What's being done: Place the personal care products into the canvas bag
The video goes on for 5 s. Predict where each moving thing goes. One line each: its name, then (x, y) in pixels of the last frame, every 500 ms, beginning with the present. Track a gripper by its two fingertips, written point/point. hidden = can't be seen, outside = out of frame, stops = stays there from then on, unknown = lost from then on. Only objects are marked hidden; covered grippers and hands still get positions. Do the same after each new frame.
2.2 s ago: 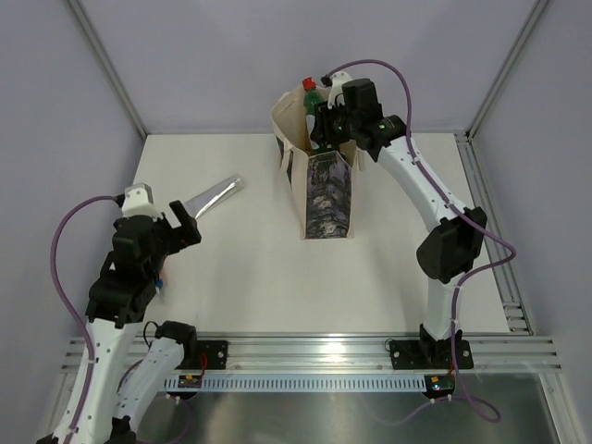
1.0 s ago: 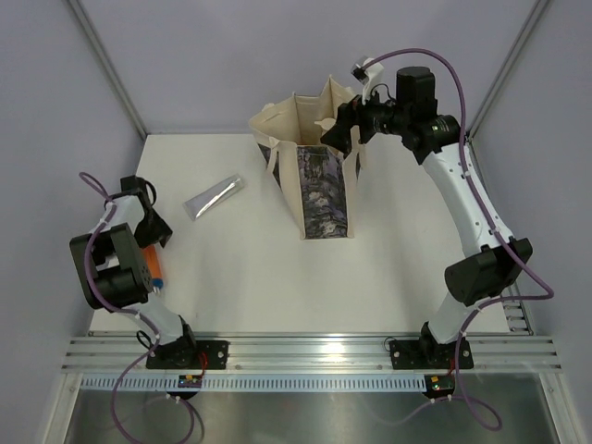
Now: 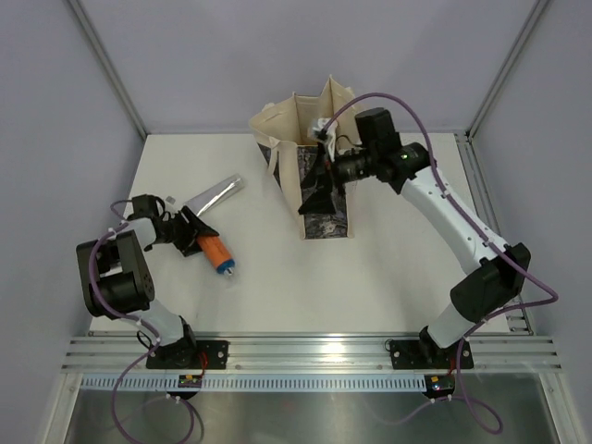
orange and blue bottle: (215, 252) (242, 238) (247, 239) (247, 237) (249, 232) (267, 184) (298, 98) (323, 120) (319, 145) hidden hidden
robot's left gripper: (208, 245)/(217, 233) (231, 233)/(237, 222) (234, 233)/(239, 222) (235, 232)/(240, 221) (223, 220)/(236, 204) (186, 213)/(208, 196) (161, 214)/(187, 196) (163, 208)/(191, 196) (188, 199)/(216, 195) (186, 185)/(214, 192) (211, 183)/(232, 198)
robot's right gripper: (299, 210)/(301, 186) (254, 253)/(267, 230) (250, 254)/(262, 229) (248, 251)/(256, 234) (250, 251)/(257, 236) (249, 234)/(254, 217) (286, 91)/(303, 78) (312, 141)/(326, 132) (313, 164)/(331, 149) (321, 155)/(337, 134) (331, 174)/(344, 152)

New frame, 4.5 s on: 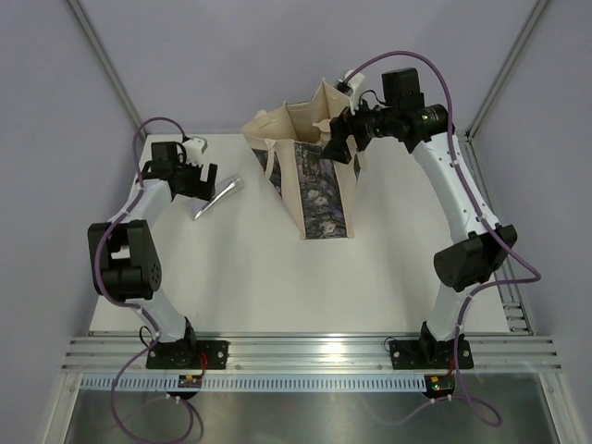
silver tube: (214, 196) (214, 196) (214, 196) (214, 199) (217, 202) (224, 201) (226, 195) (227, 190) (232, 179) (244, 157) hidden
robot's left gripper: (187, 185)/(214, 192) (211, 184)/(232, 198) (211, 187)/(230, 200) (213, 193)/(223, 198) (210, 201)/(218, 199) (223, 196)/(228, 193) (226, 191)/(229, 188) (227, 189)/(229, 185) (223, 185)/(226, 171) (215, 178)/(225, 166) (206, 188)/(224, 182)
robot's right gripper: (322, 155)/(337, 134) (332, 174)/(345, 153) (334, 176)/(346, 154) (336, 177)/(347, 155) (330, 189)/(336, 166) (268, 215)/(278, 197) (229, 221)/(254, 208) (223, 210)/(241, 200) (227, 203)/(236, 198) (243, 175)/(249, 172) (293, 100)/(300, 96)

